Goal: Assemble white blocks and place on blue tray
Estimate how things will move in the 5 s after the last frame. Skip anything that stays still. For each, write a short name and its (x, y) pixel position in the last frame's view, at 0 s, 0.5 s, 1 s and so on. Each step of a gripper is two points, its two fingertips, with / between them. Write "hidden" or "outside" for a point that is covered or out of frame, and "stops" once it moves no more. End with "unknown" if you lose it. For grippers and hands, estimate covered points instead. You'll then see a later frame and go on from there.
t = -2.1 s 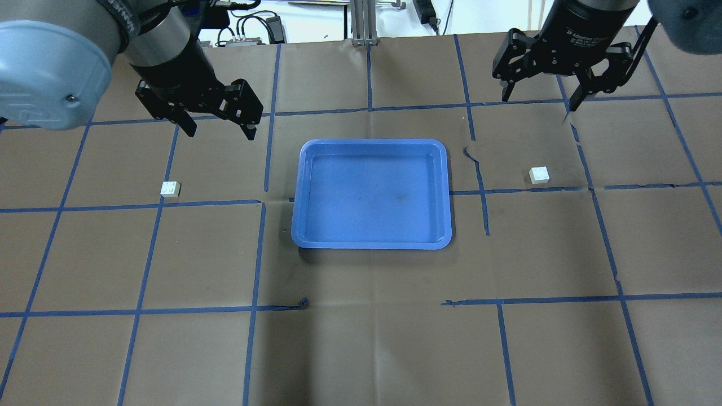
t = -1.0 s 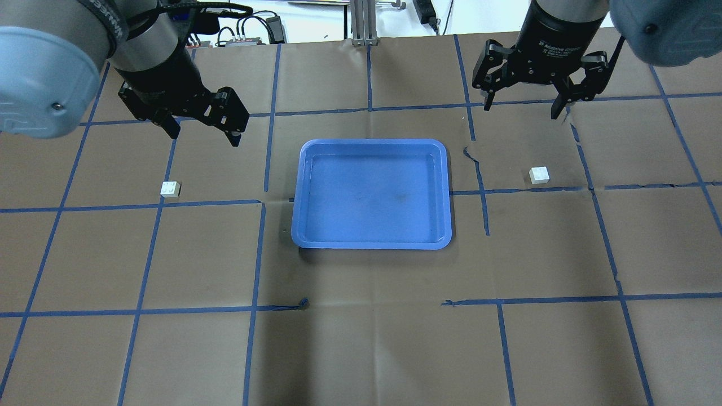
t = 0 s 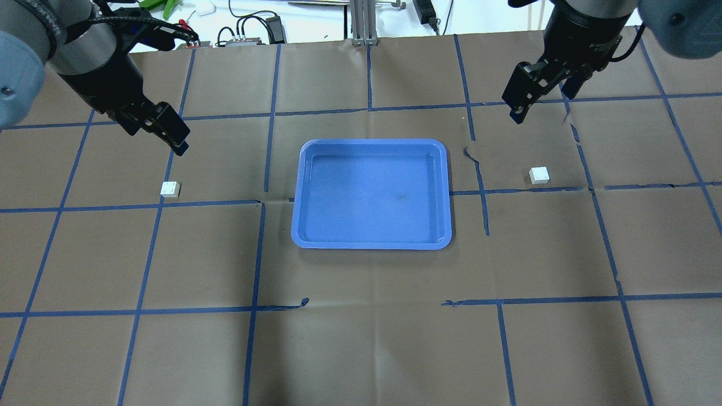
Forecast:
small white block: (170, 189) (170, 189) (170, 189) (170, 189) (170, 189) (170, 189) (170, 189) (170, 189) (171, 185) (171, 173) (205, 155)
robot's left gripper: (139, 133)/(182, 151) (124, 144)/(154, 168) (132, 149)/(148, 180) (137, 148)/(138, 183) (153, 154)/(151, 187) (161, 166)/(158, 198) (168, 174)/(164, 207) (171, 178)/(168, 207) (171, 184)/(169, 197) (169, 172)/(167, 185) (202, 149)/(201, 161)
robot's right gripper: (519, 119)/(566, 96) (598, 117)/(616, 79) (639, 125)/(628, 85) (627, 130)/(606, 91) (602, 135)/(584, 98) (574, 160)/(561, 125) (552, 179)/(542, 145) (545, 191)/(535, 157) stops

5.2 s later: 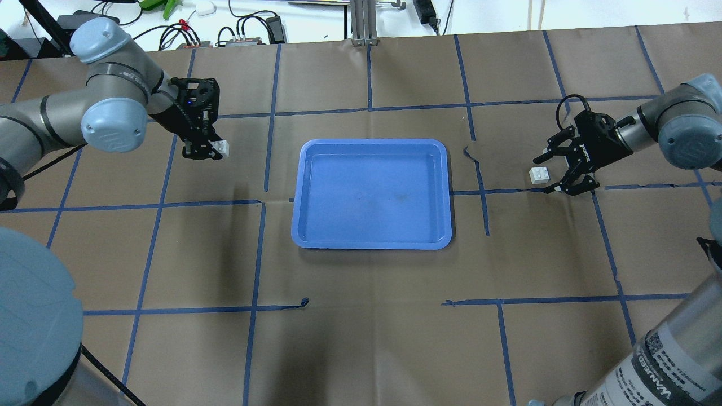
small white block: (220, 148) (282, 153) (331, 164) (356, 181) (363, 193) (362, 200) stops
small white block: (539, 175) (540, 174) (542, 170) (546, 156) (543, 143) (537, 140) (529, 143) (492, 152) (455, 160) (417, 173) (391, 183)
robot's left gripper: (220, 145)/(219, 158) (281, 148)/(280, 161) (333, 159)/(334, 172) (352, 176)/(354, 189) (360, 189)/(362, 201) (359, 190)/(362, 207) (343, 173)/(348, 207) (294, 159)/(301, 195) (250, 161)/(261, 200) (220, 161)/(246, 195) (199, 159)/(245, 178)
robot's right gripper: (544, 191)/(536, 162) (541, 186)/(535, 167) (541, 180)/(537, 167) (548, 164)/(544, 151) (541, 150)/(538, 136) (537, 150)/(534, 136) (533, 151)/(530, 137) (502, 158)/(499, 144) (451, 170)/(448, 156) (410, 185)/(409, 170) (385, 192)/(385, 178)

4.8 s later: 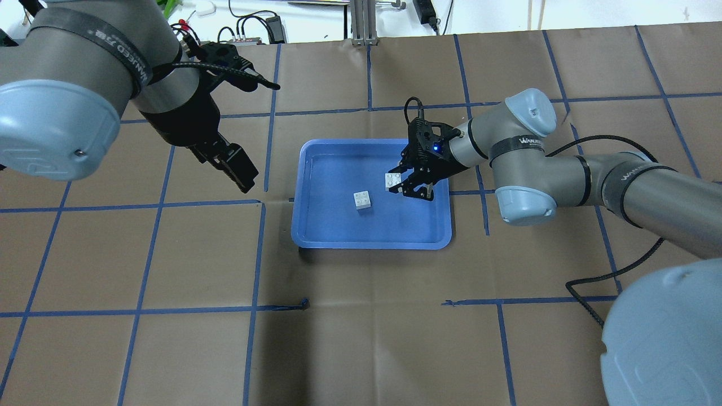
small white block: (394, 180) (387, 187) (381, 194) (376, 197) (374, 198) stops
robot's left gripper: (209, 160)/(248, 186) (178, 152)/(231, 161) (173, 147)/(227, 152) (169, 144)/(223, 149) (168, 144)/(223, 148) (168, 144)/(223, 149) (169, 145)/(223, 150) (170, 143)/(224, 148) (171, 137)/(225, 142) stops
robot's right gripper: (392, 190)/(392, 176) (381, 195)/(381, 181) (379, 201)/(379, 188) (371, 208)/(371, 194) stops

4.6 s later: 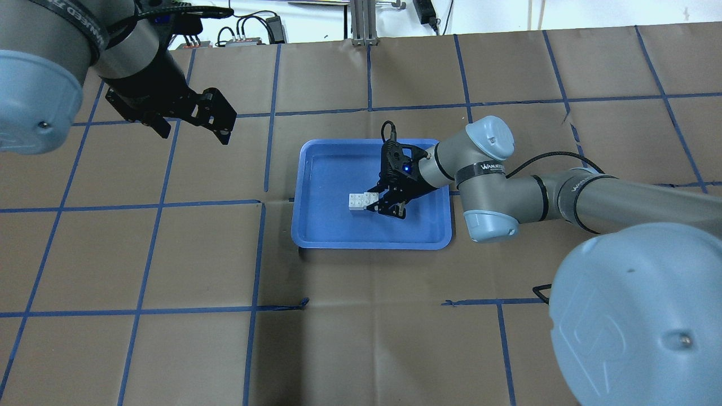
robot's right gripper: (370, 208)/(371, 195) (369, 210)/(370, 195) (372, 215)/(374, 183) (379, 197)/(384, 162) (408, 184)/(417, 152) (431, 174)/(441, 143) (465, 162)/(479, 131) (503, 143)/(535, 119) (532, 132)/(580, 123) (547, 118)/(606, 120) (507, 104)/(568, 107)

